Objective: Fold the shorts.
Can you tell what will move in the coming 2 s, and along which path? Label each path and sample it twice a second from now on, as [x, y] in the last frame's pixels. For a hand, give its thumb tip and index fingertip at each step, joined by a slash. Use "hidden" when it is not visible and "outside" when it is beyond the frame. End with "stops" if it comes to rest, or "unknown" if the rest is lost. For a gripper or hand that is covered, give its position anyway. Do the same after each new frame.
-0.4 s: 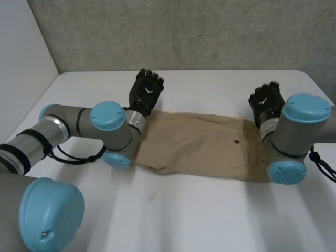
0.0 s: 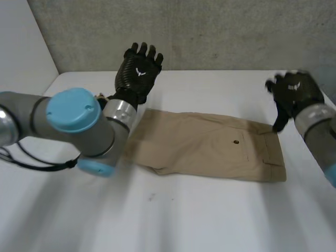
khaki shorts: [205, 145] [205, 145] [231, 152] [218, 154] [208, 160]
left robot hand: [143, 101]/[160, 57] [135, 155]/[146, 104] [125, 153]/[136, 101] [130, 146]/[141, 92] [173, 133]/[188, 77]
right robot hand: [276, 130]/[268, 84] [270, 177]/[265, 152] [299, 158]/[292, 143] [207, 142]/[193, 127] [226, 148]/[212, 103]

